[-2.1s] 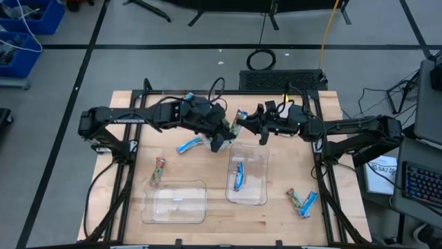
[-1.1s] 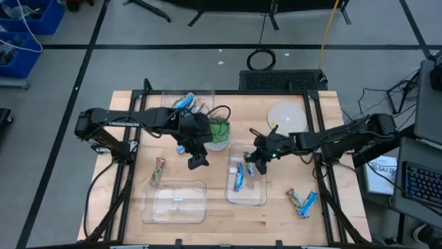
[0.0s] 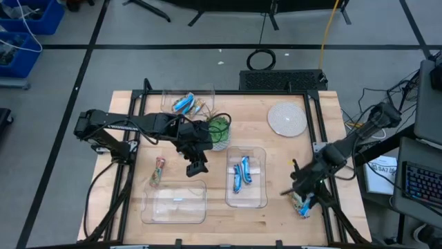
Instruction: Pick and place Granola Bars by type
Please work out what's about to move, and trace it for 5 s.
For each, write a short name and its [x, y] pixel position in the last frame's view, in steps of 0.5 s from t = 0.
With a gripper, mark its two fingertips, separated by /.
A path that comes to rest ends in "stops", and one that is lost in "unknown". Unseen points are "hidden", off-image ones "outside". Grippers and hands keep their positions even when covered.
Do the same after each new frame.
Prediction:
blue granola bar: [308, 203] [308, 203] [306, 203] [277, 183] [250, 172] [243, 185] [243, 199] stops
red and green granola bar: [157, 172] [157, 172] [157, 172] [157, 172] [157, 172] [157, 172] [157, 172] [164, 165] [167, 175] [165, 201] [170, 205]
robot's left gripper: [207, 162]/[208, 171] [207, 160]/[208, 169] [207, 162]/[208, 170] [192, 156]/[195, 164] [171, 154]/[176, 161] [151, 163]/[159, 168] [155, 170]/[161, 172] [170, 163]/[170, 163] [167, 177]/[168, 177] [164, 205]/[164, 205] [170, 211]/[172, 216]
robot's right gripper: [310, 208]/[305, 202] [310, 212]/[305, 206] [314, 206]/[313, 205] [287, 194]/[287, 194] [243, 173]/[243, 173] [243, 181]/[243, 179] [248, 185]/[245, 176] [269, 178]/[268, 171] [284, 192]/[287, 186] [294, 199]/[298, 195] [292, 201]/[296, 198]

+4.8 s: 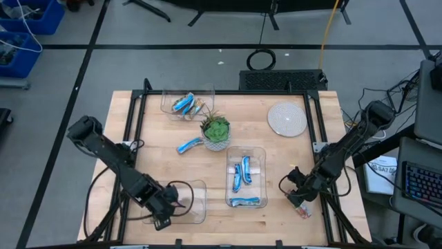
red and green granola bar: [298, 204] [291, 206] [276, 201] [230, 180] [199, 186] [196, 190] [195, 197] [183, 205] [183, 205] [184, 203] [185, 201]
blue granola bar: [190, 145] [190, 145] [190, 145] [190, 145] [190, 145] [190, 145] [188, 145] [183, 146] [184, 148] [186, 151] [181, 150]
robot's left gripper: [163, 211]/[163, 213] [177, 188]/[180, 194] [172, 139]/[176, 142] [174, 129]/[177, 132] [178, 138]/[181, 140] [183, 138]/[186, 140] [184, 142]/[187, 145] [174, 138]/[177, 141] [177, 145]/[180, 148] [180, 148]/[186, 155] [181, 152]/[182, 153]
robot's right gripper: [293, 201]/[297, 197] [295, 203]/[295, 203] [273, 194]/[273, 194] [224, 169]/[224, 169] [194, 184]/[194, 184] [190, 186]/[190, 186] [194, 193]/[193, 190] [197, 196]/[194, 190] [198, 197]/[196, 191] [198, 195]/[196, 190] [203, 195]/[201, 190]

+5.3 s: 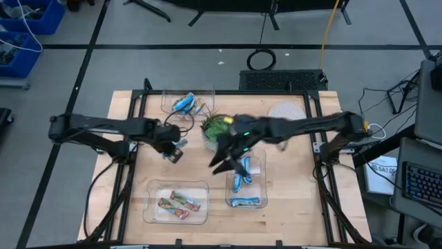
blue granola bar: [175, 149] [177, 179] [184, 197] [191, 193] stops
robot's left gripper: [174, 151]/[174, 151] [177, 180]/[177, 180] [183, 200]/[183, 200] [185, 193]/[186, 197] [192, 192]/[191, 198] [191, 177]/[188, 182] [181, 169]/[178, 174] [175, 167]/[172, 172] [173, 168]/[169, 173] [169, 164]/[165, 169] [163, 160]/[159, 165]
robot's right gripper: [211, 174]/[208, 169] [252, 151]/[251, 144] [256, 159]/[255, 153] [260, 161]/[257, 156] [260, 160]/[258, 155] [270, 164]/[266, 158] [274, 166]/[270, 161] [275, 169]/[271, 164] [276, 171]/[272, 165] [281, 165]/[277, 160] [280, 150]/[278, 144]

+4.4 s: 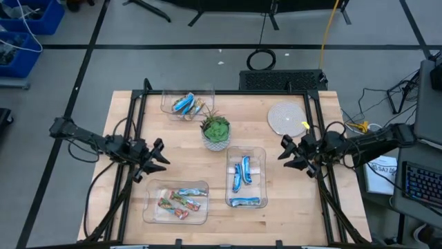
robot's left gripper: [170, 165]/[167, 170] [164, 161]/[160, 166] [162, 157]/[158, 162] [160, 155]/[157, 161] [166, 158]/[163, 163] [170, 160]/[168, 165] stops
robot's right gripper: [281, 167]/[276, 161] [280, 152]/[277, 147] [283, 146]/[281, 140] [284, 145]/[282, 139] [279, 147]/[278, 142] [276, 150]/[276, 145] stops

